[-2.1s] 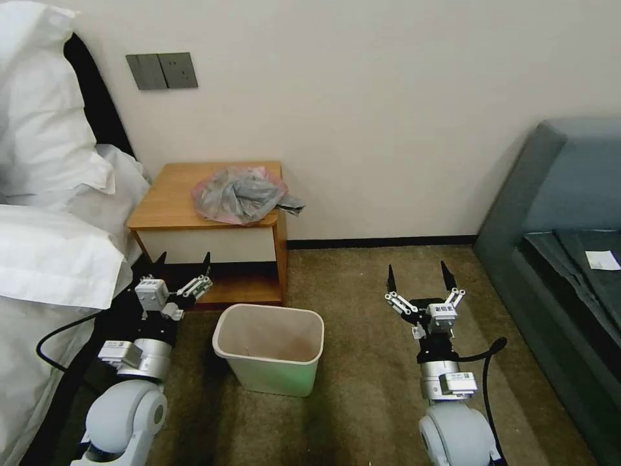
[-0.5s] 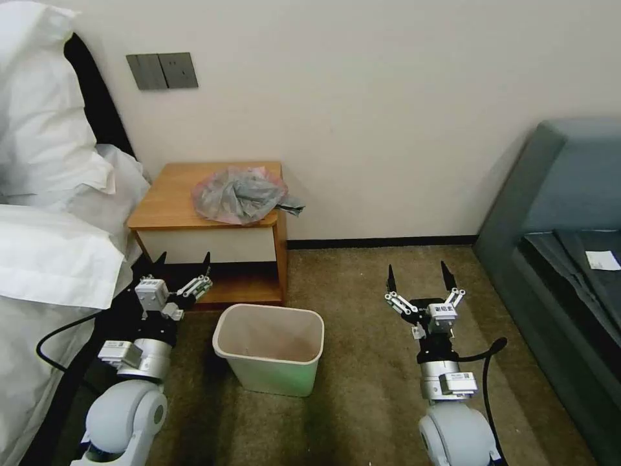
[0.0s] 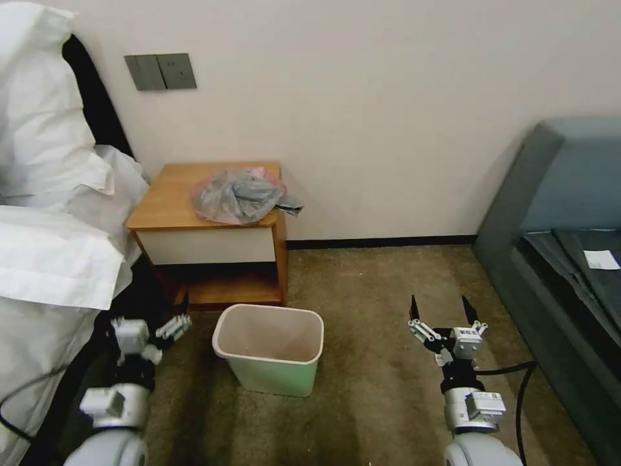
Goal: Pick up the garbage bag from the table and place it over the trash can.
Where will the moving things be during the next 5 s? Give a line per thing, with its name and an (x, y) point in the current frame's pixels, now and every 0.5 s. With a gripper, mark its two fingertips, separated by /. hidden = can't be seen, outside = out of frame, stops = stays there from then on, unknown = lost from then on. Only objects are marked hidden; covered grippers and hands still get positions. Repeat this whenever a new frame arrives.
gray and pink garbage bag: (243, 195) (243, 195) (243, 195) (243, 195) (243, 195) (243, 195) (243, 199) (244, 204) (245, 210) (239, 246) (236, 294)
robot's left gripper: (139, 294)/(188, 293) (163, 299)/(210, 300) (145, 303)/(196, 303) (147, 308)/(198, 308) (151, 317)/(202, 315) (152, 320)/(202, 317) (148, 319)/(199, 315) (142, 318)/(194, 313) (106, 327)/(161, 317) (74, 340)/(129, 321) (66, 333)/(123, 313)
robot's right gripper: (463, 299)/(414, 298) (440, 263)/(392, 273) (368, 220)/(337, 248) (327, 207)/(306, 237) (307, 191)/(289, 222) (300, 186)/(285, 218) (293, 189)/(286, 207) (290, 203)/(289, 203) (293, 212)/(293, 212) (294, 240)/(294, 241) (291, 296)/(291, 296)

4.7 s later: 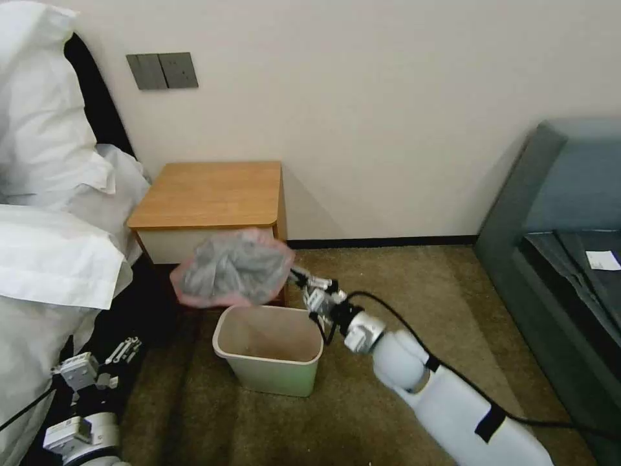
gray and pink garbage bag: (235, 269) (237, 310) (236, 329) (233, 333) (231, 336) (232, 336) (234, 331) stops
robot's left gripper: (71, 338)/(126, 318) (66, 335)/(123, 314) (75, 332)/(131, 313) (82, 333)/(138, 315) (87, 332)/(142, 315) (101, 333)/(153, 318) (146, 322)/(192, 315) (161, 324)/(203, 322) (180, 334)/(219, 336) (196, 334)/(234, 337) (185, 330)/(225, 330)
robot's right gripper: (291, 259)/(291, 259) (290, 305)/(290, 305) (292, 314)/(290, 317) (303, 300)/(291, 324) (311, 304)/(296, 331) (320, 308)/(301, 342) (325, 296)/(302, 331) (336, 280)/(306, 315) (327, 282)/(295, 319) (322, 286)/(291, 324) (325, 286)/(291, 325)

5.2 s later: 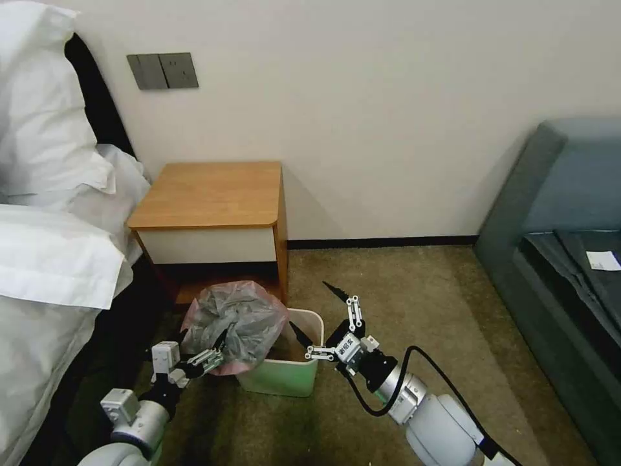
gray and pink garbage bag: (235, 326) (234, 326) (233, 326) (230, 327) (231, 326) (231, 326) (232, 325) (235, 325) (238, 328) (238, 322) (237, 313)
beige plastic trash can: (269, 349) (269, 349) (269, 349) (269, 349) (269, 349) (269, 349) (269, 349) (268, 350) (266, 352) (266, 340) (269, 323)
robot's left gripper: (188, 330)/(226, 330) (183, 313)/(220, 309) (185, 333)/(219, 323) (197, 350)/(232, 342) (194, 333)/(230, 325) (191, 328)/(225, 318) (201, 326)/(233, 318) (208, 331)/(233, 325) (220, 334)/(227, 333) (209, 327)/(214, 326) (213, 308)/(218, 307)
robot's right gripper: (326, 284)/(292, 324) (327, 283)/(294, 322) (328, 287)/(294, 327) (325, 287)/(291, 327) (323, 288)/(289, 327) (323, 292)/(289, 332) (325, 291)/(291, 331) (328, 292)/(293, 331) (330, 292)/(294, 332) (323, 288)/(284, 327) (312, 277)/(276, 305)

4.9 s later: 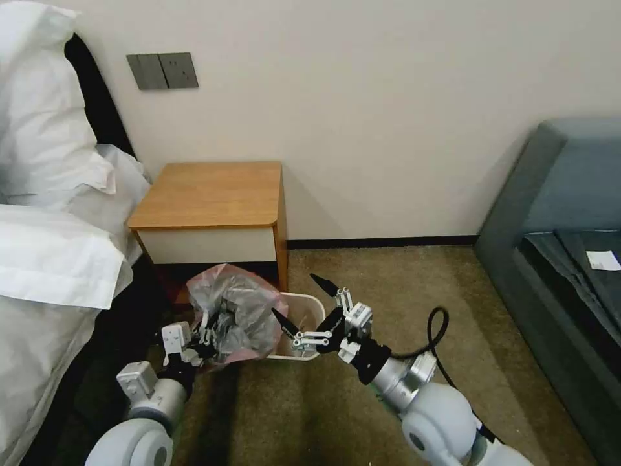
gray and pink garbage bag: (236, 314) (242, 309) (246, 307) (246, 306) (246, 306) (249, 299) (253, 292) (253, 292) (248, 293) (239, 290) (230, 286)
beige plastic trash can: (267, 324) (275, 318) (280, 316) (280, 315) (277, 315) (278, 318) (276, 313) (268, 308) (259, 306) (251, 301) (243, 297)
robot's left gripper: (212, 313)/(217, 312) (217, 298)/(222, 297) (221, 299)/(226, 298) (220, 297)/(225, 296) (219, 296)/(224, 296) (223, 298)/(228, 298) (213, 292)/(219, 291) (207, 287)/(212, 286) (195, 295)/(200, 293) (175, 290)/(181, 288) (178, 289)/(183, 288)
robot's right gripper: (312, 277)/(276, 310) (312, 256)/(282, 287) (293, 257)/(269, 284) (280, 268)/(272, 278) (278, 270)/(278, 270) (292, 247)/(292, 247) (313, 248)/(312, 248) (330, 247)/(323, 253) (354, 236)/(327, 252) (303, 282)/(264, 276) (280, 288)/(240, 282)

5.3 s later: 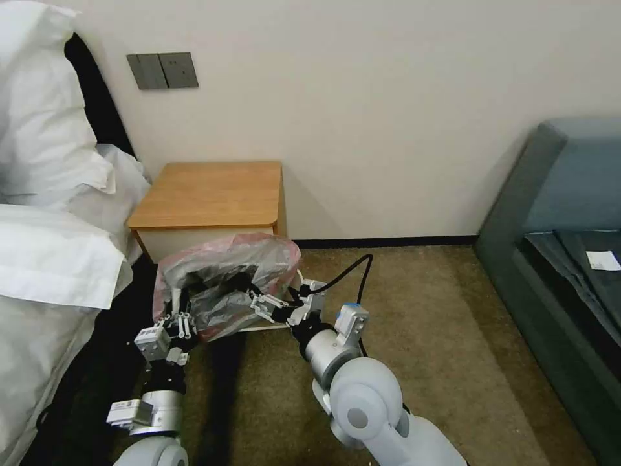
gray and pink garbage bag: (224, 283) (219, 282) (216, 280) (223, 280) (228, 280) (233, 280) (242, 281) (245, 287) (252, 291) (266, 295) (258, 296)
beige plastic trash can: (239, 294) (235, 292) (230, 288) (227, 284) (229, 282) (233, 281) (242, 281) (246, 287) (253, 293) (266, 297) (259, 299)
robot's left gripper: (179, 289)/(185, 288) (174, 288)/(179, 286) (168, 288)/(174, 286) (166, 290)/(171, 288) (164, 290)/(169, 288) (173, 287)/(176, 285) (183, 294)/(186, 291) (187, 295)/(190, 292) (198, 301)/(202, 299) (210, 299)/(215, 297) (198, 293)/(202, 291)
robot's right gripper: (289, 290)/(251, 285) (279, 285)/(260, 283) (272, 282)/(272, 282) (288, 284)/(288, 284) (302, 281)/(302, 281) (304, 282)/(304, 282) (325, 265)/(320, 266) (348, 257)/(320, 264) (358, 250)/(316, 262) (368, 254)/(329, 265) (383, 256)/(344, 268)

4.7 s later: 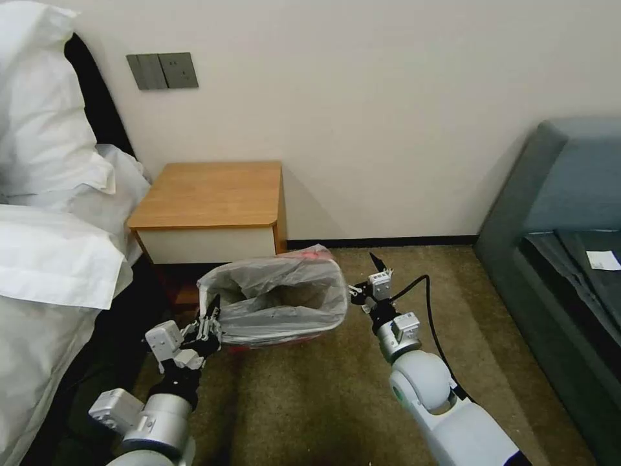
gray and pink garbage bag: (273, 298) (248, 295) (245, 302) (247, 302) (248, 304) (251, 302) (258, 297) (258, 291) (257, 285) (251, 290) (243, 297)
beige plastic trash can: (273, 300) (249, 298) (248, 305) (250, 305) (251, 307) (254, 305) (260, 299) (259, 293) (258, 286) (253, 291) (247, 299)
robot's left gripper: (214, 297)/(218, 296) (189, 293)/(194, 291) (192, 293)/(198, 292) (191, 292)/(197, 291) (193, 295)/(198, 295) (195, 294)/(201, 293) (202, 286)/(207, 285) (200, 275)/(205, 274) (194, 271)/(198, 270) (180, 290)/(185, 289) (191, 283)/(196, 283)
robot's right gripper: (372, 256)/(334, 267) (399, 244)/(357, 257) (336, 238)/(299, 273) (316, 248)/(286, 283) (332, 240)/(301, 273) (339, 235)/(308, 265) (344, 226)/(315, 256) (347, 229)/(319, 258) (355, 230)/(326, 257) (365, 219)/(329, 245) (287, 255)/(268, 280)

